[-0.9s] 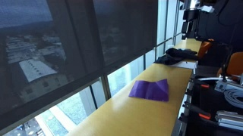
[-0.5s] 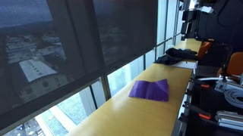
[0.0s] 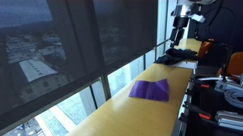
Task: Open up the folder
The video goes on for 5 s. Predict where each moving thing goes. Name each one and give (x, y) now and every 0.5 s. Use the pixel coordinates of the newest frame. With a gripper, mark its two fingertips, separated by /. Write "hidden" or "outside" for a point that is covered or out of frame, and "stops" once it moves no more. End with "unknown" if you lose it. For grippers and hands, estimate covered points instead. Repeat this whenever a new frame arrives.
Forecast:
gripper: (176, 46)/(172, 48) (175, 58)/(169, 59) (175, 69)/(168, 69) (173, 76)/(167, 76) (171, 78)/(165, 79) (170, 81)/(165, 81) (169, 82)/(167, 82) (169, 81)/(169, 81) (167, 78)/(167, 78) (165, 74)/(165, 74) (162, 70)/(162, 70)

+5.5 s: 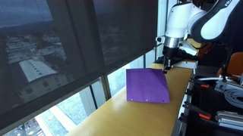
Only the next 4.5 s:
purple folder: (147, 87) (149, 89) (151, 91) (150, 92) (148, 96) (146, 98) (143, 106) (141, 109) stops
gripper: (164, 73)/(164, 73) (168, 77)/(168, 77) (172, 84)/(172, 84) (171, 85)/(171, 85) (166, 95)/(166, 95) (162, 100)/(163, 100) (153, 95)/(157, 101) (155, 86)/(161, 96) (157, 68)/(158, 72) (159, 51)/(158, 52)

